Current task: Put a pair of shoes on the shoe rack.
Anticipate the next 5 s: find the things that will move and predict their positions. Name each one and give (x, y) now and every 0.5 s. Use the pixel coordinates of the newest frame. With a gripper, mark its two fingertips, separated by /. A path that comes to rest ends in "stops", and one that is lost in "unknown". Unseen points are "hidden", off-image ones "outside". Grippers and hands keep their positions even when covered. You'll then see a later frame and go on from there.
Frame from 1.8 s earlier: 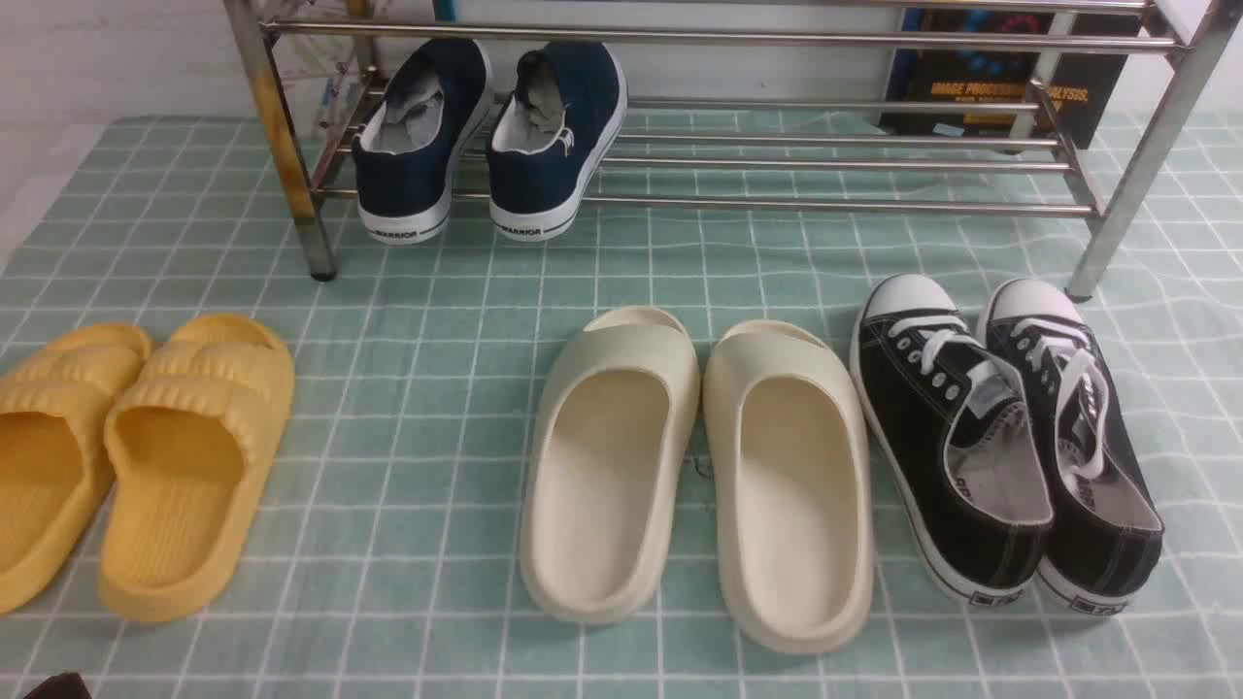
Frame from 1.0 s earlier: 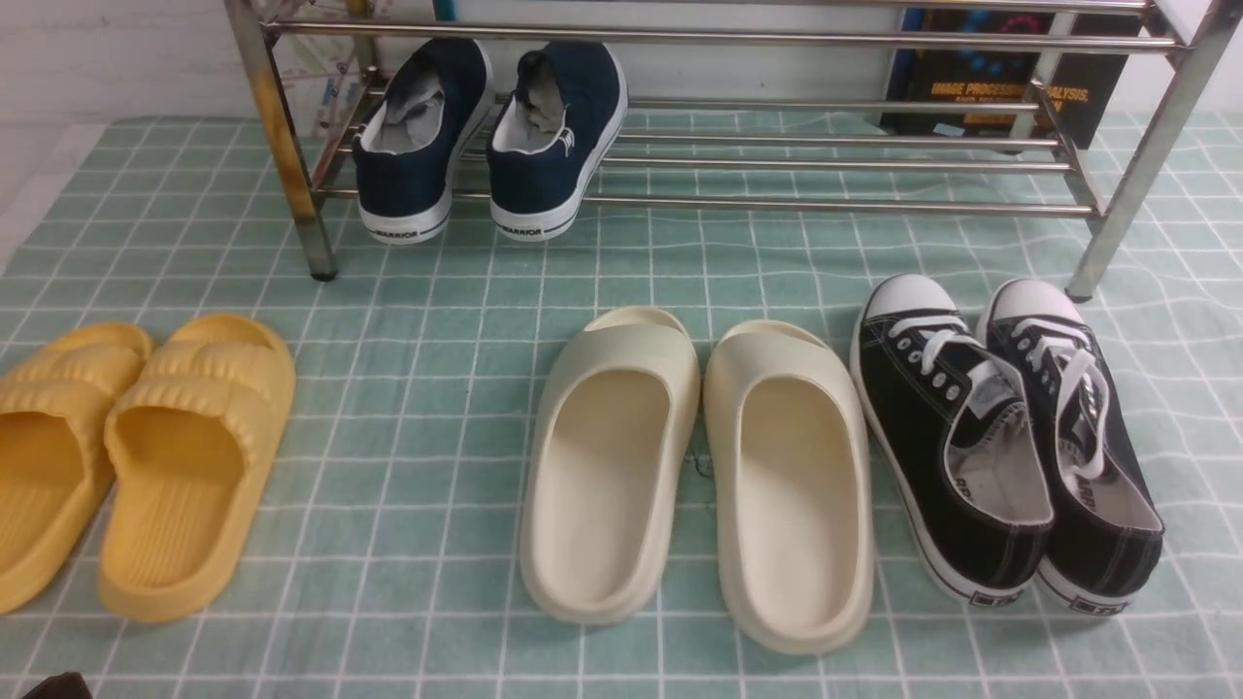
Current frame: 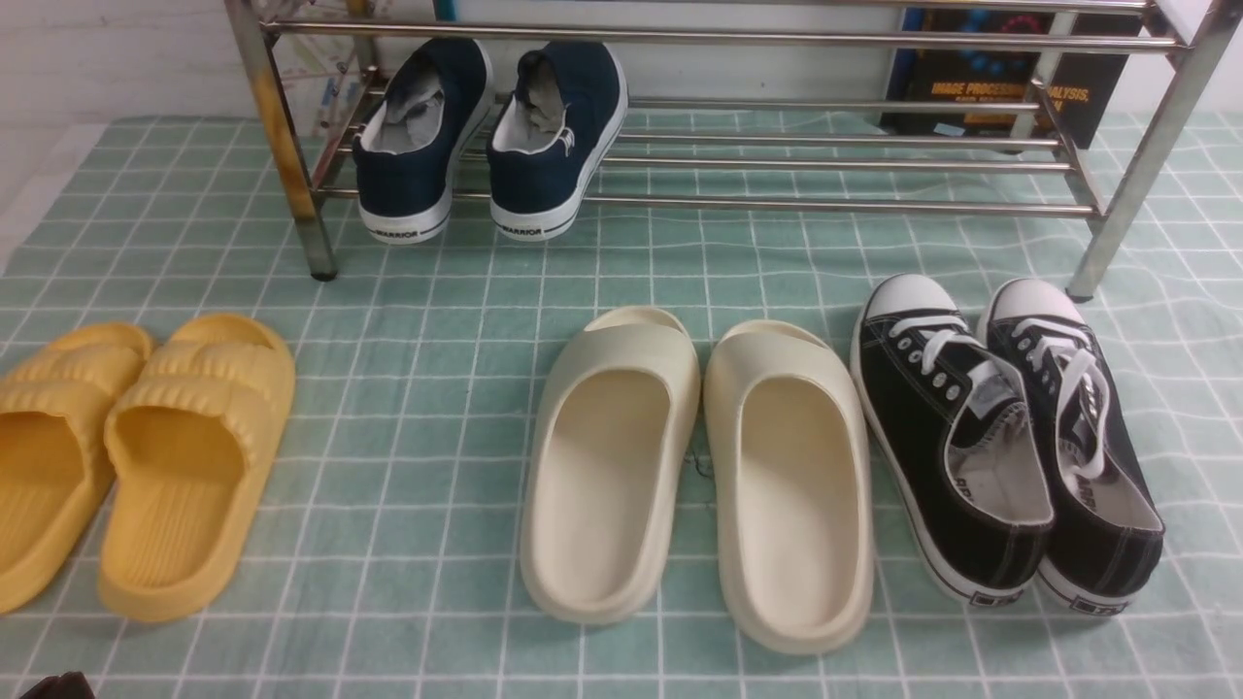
black lace-up sneaker: (950, 439) (950, 439) (950, 439) (944, 401) (931, 307) (895, 223) (841, 165) (847, 157) stops
robot's right gripper: outside outside (1023, 479)/(1035, 471) (929, 557)/(984, 526) (976, 415)/(980, 414) (893, 286)/(896, 285) (835, 224)/(838, 222) (823, 208)/(827, 205) (842, 194)/(880, 175) (884, 168)/(929, 149) (1088, 490)/(1145, 470)

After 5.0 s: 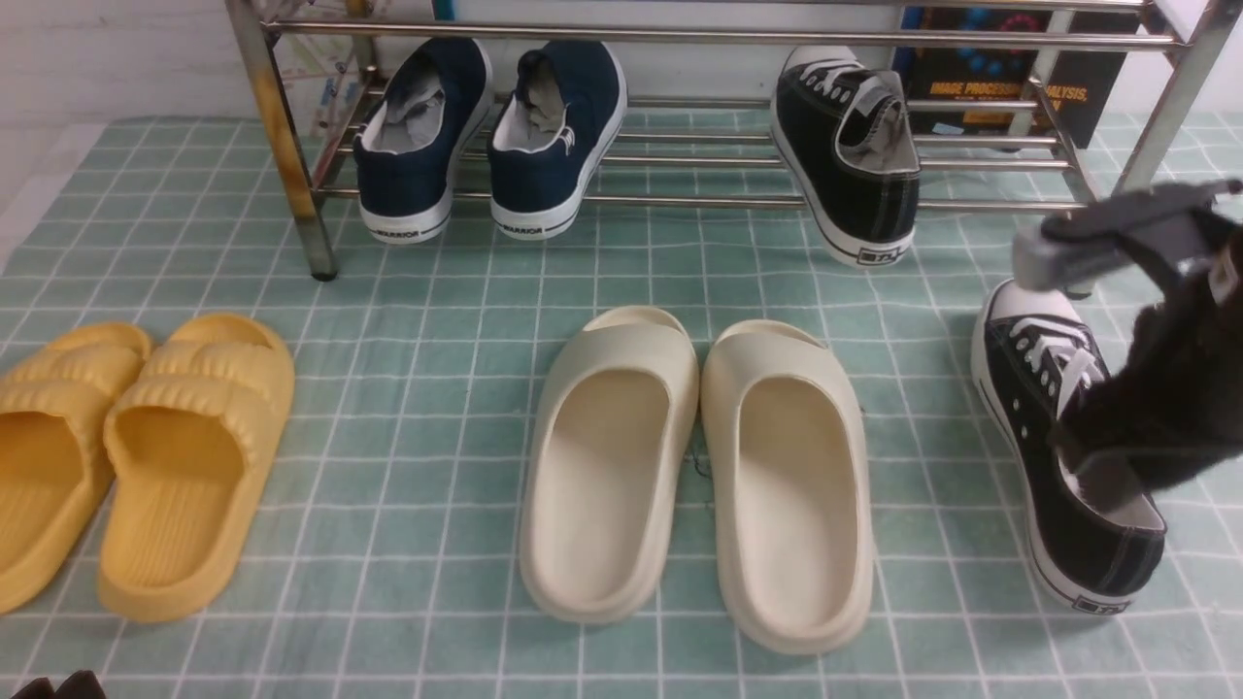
black lace-up sneaker: (1068, 447) (1081, 427) (1095, 408) (1044, 272) (1001, 177) (974, 148) (958, 139) stops
robot's right gripper: (1088, 490)/(1145, 470) (1036, 522)/(1083, 504) (1086, 519)/(1090, 517) (1049, 326)/(1052, 324) (991, 236)/(994, 234) (954, 203)/(957, 201) (923, 190)/(927, 189) (920, 163)/(968, 138) (994, 161)/(1036, 141) (974, 262)/(974, 262) (1014, 210)/(1015, 210)

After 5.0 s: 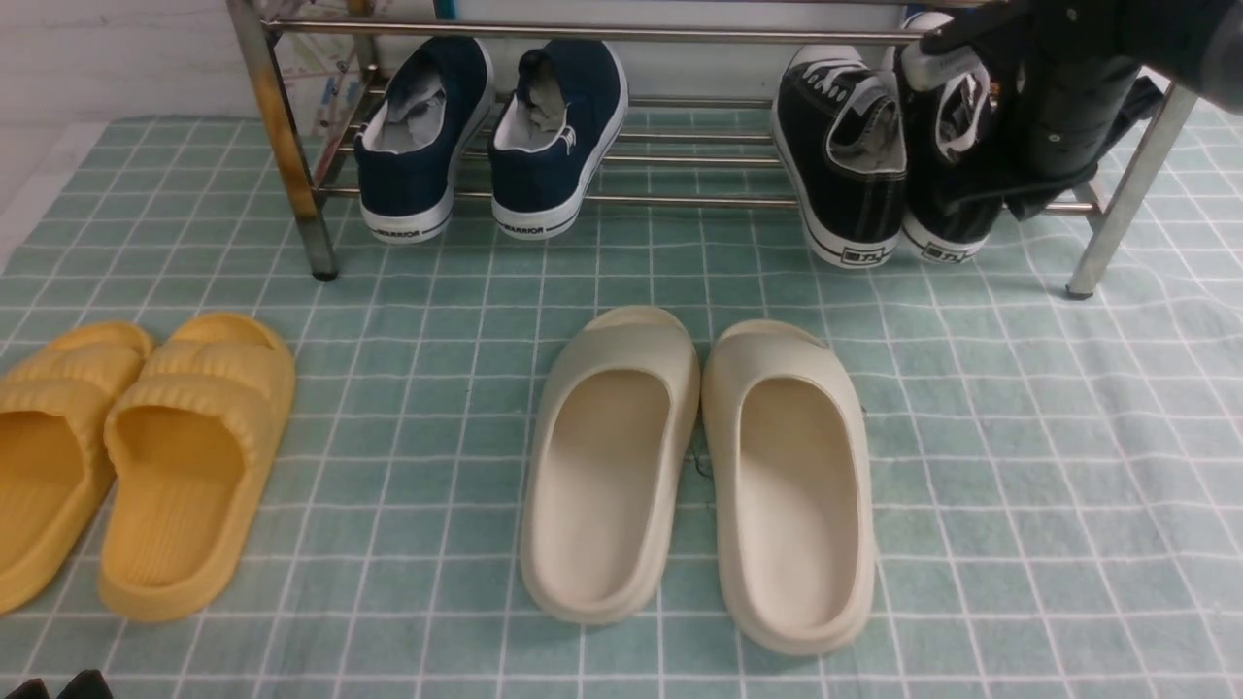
robot's right gripper: (1014, 210)/(1015, 210) (962, 213)/(963, 212) (1031, 191)/(1032, 191) (1089, 67)/(1091, 66) outside outside outside outside outside stops

